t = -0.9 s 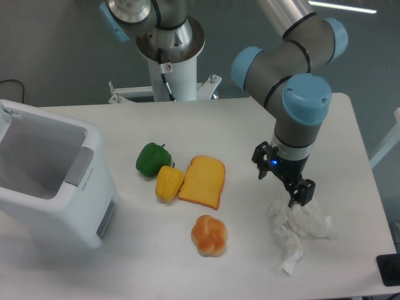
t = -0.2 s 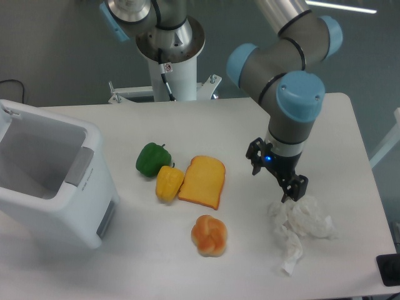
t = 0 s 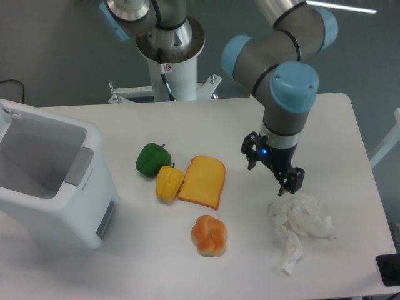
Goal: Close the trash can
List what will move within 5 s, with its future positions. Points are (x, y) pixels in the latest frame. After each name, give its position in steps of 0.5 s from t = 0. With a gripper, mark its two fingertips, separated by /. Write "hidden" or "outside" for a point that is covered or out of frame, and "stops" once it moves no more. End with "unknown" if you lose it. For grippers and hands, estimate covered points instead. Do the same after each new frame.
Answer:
white trash can lid: hidden hidden hidden hidden hidden hidden hidden hidden (4, 114) (11, 135) (22, 145)
gripper: (279, 190)/(251, 166) (248, 168)/(215, 149) (169, 127)/(134, 109) (102, 106)/(66, 88) (54, 94)/(17, 73) (5, 85)/outside outside (11, 93)/outside (49, 112)/outside (75, 146)/(25, 133) (104, 159)/(57, 148)

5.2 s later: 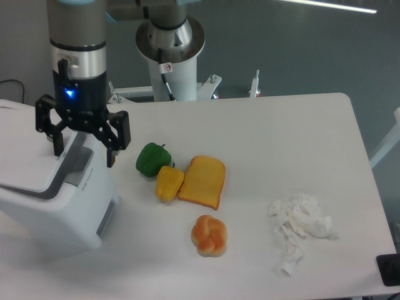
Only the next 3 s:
white trash can lid: (26, 148) (28, 150) (29, 152) (31, 155) stops
gripper: (111, 165)/(64, 155) (113, 169)/(67, 159) (115, 172)/(70, 162) (118, 176)/(73, 167) (127, 170)/(79, 162) (237, 174)/(192, 167) (292, 194)/(256, 176)

